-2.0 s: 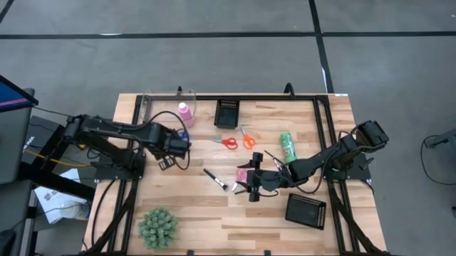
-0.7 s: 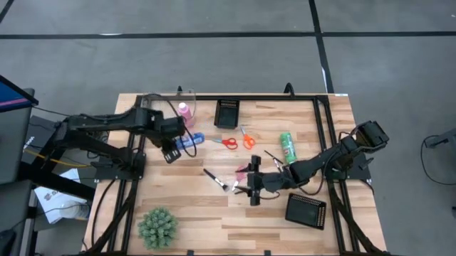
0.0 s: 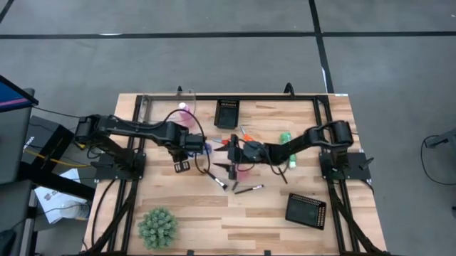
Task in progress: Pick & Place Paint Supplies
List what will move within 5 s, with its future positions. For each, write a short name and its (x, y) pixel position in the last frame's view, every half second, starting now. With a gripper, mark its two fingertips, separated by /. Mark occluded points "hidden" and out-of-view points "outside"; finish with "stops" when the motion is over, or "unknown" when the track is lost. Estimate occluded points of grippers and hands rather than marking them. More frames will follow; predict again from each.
blue paint bottle: (199, 149) (204, 151) (207, 152) stops
robot's left gripper: (180, 149)/(181, 154) (184, 150)/(185, 155) (188, 151)/(189, 156) (195, 153)/(195, 158) (203, 148)/(202, 159) (198, 141)/(198, 152) (196, 144)/(196, 156) (203, 148)/(203, 160) (205, 149)/(205, 156) stops

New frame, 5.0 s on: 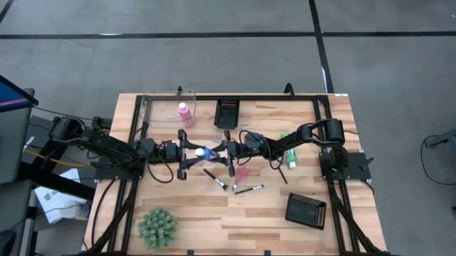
blue paint bottle: (207, 154) (207, 154) (206, 154) (193, 138) (181, 122) (171, 113) (166, 111) stops
robot's left gripper: (206, 148)/(206, 157) (206, 148)/(206, 154) (205, 146)/(206, 152) (190, 123)/(193, 128) (182, 110)/(186, 114) (169, 98)/(174, 100) (162, 99)/(167, 100) (159, 102)/(164, 103) stops
robot's right gripper: (208, 158)/(208, 152) (208, 159)/(208, 153) (210, 164)/(208, 151) (218, 172)/(215, 158) (248, 158)/(246, 144) (257, 161)/(256, 146) stops

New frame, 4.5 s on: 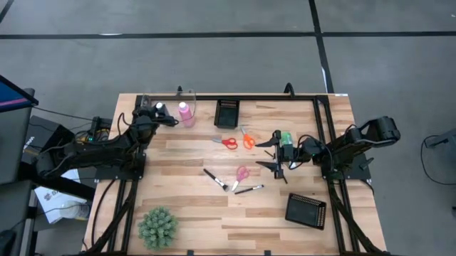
robot's left gripper: (159, 104)/(164, 105) (159, 104)/(164, 105) (158, 102)/(166, 103) (160, 101)/(169, 103) (159, 101)/(169, 103) (157, 98)/(170, 103) (157, 94)/(171, 99) (180, 103)/(190, 114) (196, 135)/(198, 150) (194, 140)/(195, 156) (185, 144)/(185, 160)
robot's right gripper: (255, 161)/(255, 146) (255, 161)/(255, 146) (255, 161)/(255, 146) (255, 161)/(255, 146) (255, 161)/(255, 147) (255, 161)/(255, 147) (255, 161)/(255, 146) (255, 160)/(255, 145) (251, 165)/(249, 150) (233, 174)/(231, 159) (253, 172)/(249, 156)

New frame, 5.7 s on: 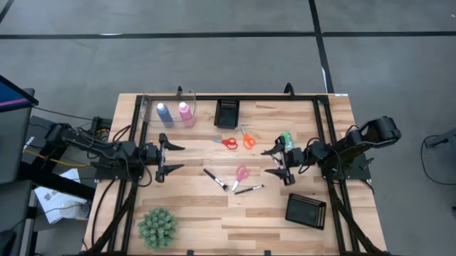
robot's right gripper: (264, 170)/(261, 155) (273, 168)/(270, 153) (281, 174)/(276, 159) (289, 173)/(284, 157) (294, 166)/(292, 151) (292, 163)/(291, 149) (284, 157)/(286, 143) (269, 163)/(269, 148) (257, 166)/(258, 152) stops

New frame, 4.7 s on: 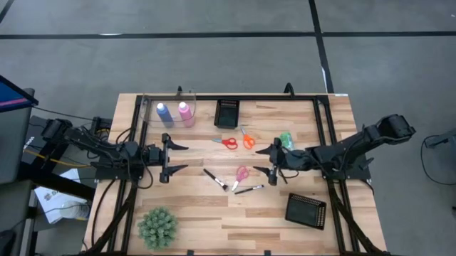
green paint bottle: (289, 149) (289, 149) (289, 149) (289, 149) (289, 149) (289, 149) (289, 149) (289, 149) (290, 150) (282, 152) (262, 156)
robot's right gripper: (253, 166)/(256, 153) (255, 164)/(259, 151) (256, 162)/(261, 150) (257, 162)/(261, 150) (260, 157)/(266, 146) (271, 154)/(279, 145) (278, 149)/(288, 141) (285, 149)/(296, 142) (285, 153)/(295, 146) (269, 152)/(277, 144) (250, 156)/(255, 149)

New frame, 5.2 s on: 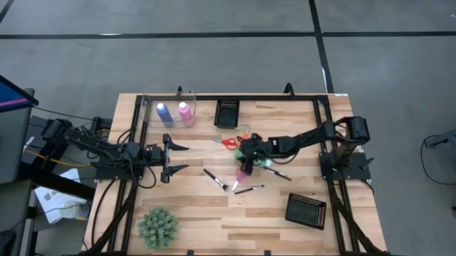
green paint bottle: (252, 158) (232, 164) (233, 164) (233, 163) (233, 163) (233, 162) (233, 164) (232, 163) (225, 152) (211, 144) (203, 141)
pink scissors: (239, 178) (232, 188) stops
robot's left gripper: (189, 149)/(189, 165) (189, 150)/(189, 165) (190, 151)/(190, 166) (200, 156)/(200, 171) (215, 158)/(215, 173) (223, 157)/(222, 171) (221, 157)/(220, 170) (220, 160)/(220, 168) (214, 153)/(215, 161) (201, 144)/(203, 153) (198, 145)/(199, 153)
robot's right gripper: (237, 158)/(240, 151) (217, 169)/(219, 158) (207, 173)/(208, 158) (207, 187)/(205, 169) (236, 180)/(235, 162) (247, 179)/(247, 162) (247, 180)/(247, 163) (247, 180)/(247, 163) (248, 181)/(247, 164) (246, 176)/(246, 158) (226, 148)/(225, 133)

